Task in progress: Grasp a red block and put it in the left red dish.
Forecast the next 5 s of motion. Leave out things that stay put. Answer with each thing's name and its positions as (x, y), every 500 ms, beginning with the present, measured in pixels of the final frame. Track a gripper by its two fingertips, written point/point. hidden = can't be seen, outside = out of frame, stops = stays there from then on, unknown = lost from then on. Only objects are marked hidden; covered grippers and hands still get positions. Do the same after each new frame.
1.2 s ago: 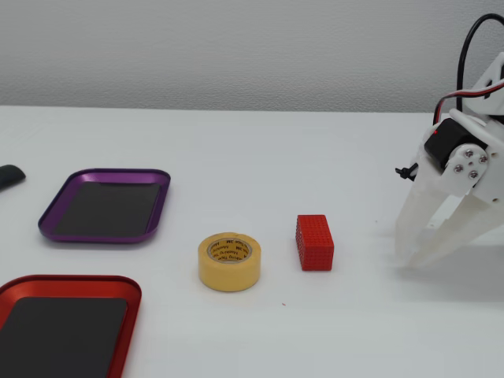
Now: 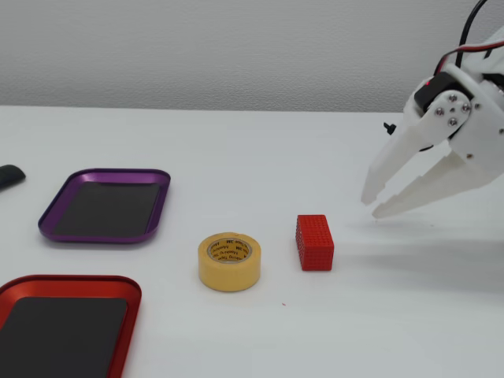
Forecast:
red block: (314, 243) (314, 243) (314, 243) (314, 243) (314, 243) (316, 242) (335, 230) (325, 146) (231, 189) (99, 267) (91, 322)
white robot gripper: (365, 202)/(375, 216) (330, 162)/(373, 183) (298, 168)/(379, 183) (283, 221)/(364, 228) (277, 241)/(355, 246) (289, 257)/(351, 256) (317, 252)/(363, 248) (311, 163)/(352, 181) (212, 205)/(250, 231) (65, 286)/(117, 306) (55, 348)/(110, 358)

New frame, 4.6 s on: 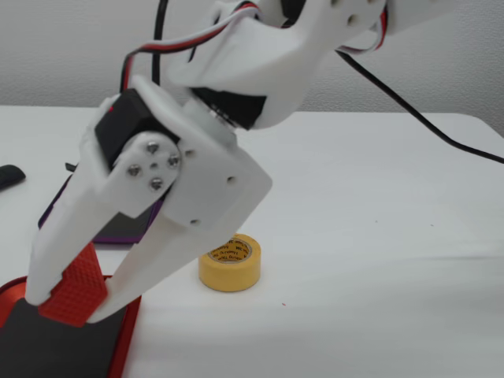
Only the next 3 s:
red block: (72, 282) (95, 332) (44, 358) (34, 364) stops
white robot gripper: (34, 302)/(89, 321) (60, 359)/(115, 367) (48, 326)/(137, 337) (154, 86)/(278, 136) (248, 80)/(351, 138) (321, 148)/(395, 201) (348, 225)/(418, 268)

